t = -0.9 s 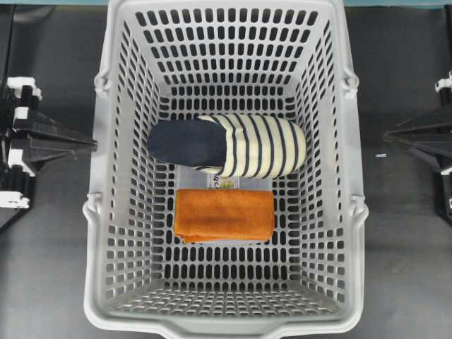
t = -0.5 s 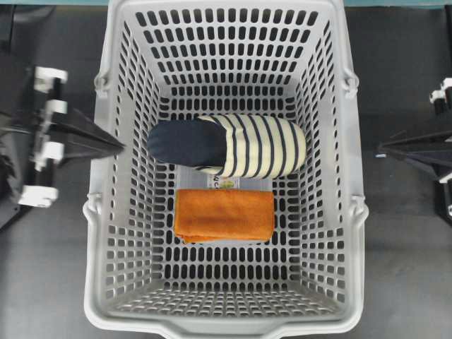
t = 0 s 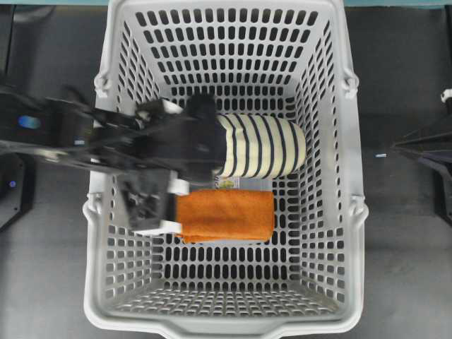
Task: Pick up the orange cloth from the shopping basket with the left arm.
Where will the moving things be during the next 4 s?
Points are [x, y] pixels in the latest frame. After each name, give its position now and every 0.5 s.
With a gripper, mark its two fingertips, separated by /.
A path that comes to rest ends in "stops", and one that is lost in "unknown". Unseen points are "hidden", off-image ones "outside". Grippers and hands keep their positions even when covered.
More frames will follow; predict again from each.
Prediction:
orange cloth: [224, 215] [224, 215] [223, 215] [221, 210] [221, 188] [221, 175] stops
robot's left gripper: [212, 178]/[211, 183] [244, 177]/[246, 232] [241, 189]/[242, 238] [239, 204]/[239, 216] [245, 172]/[245, 188] [240, 165]/[241, 181] stops

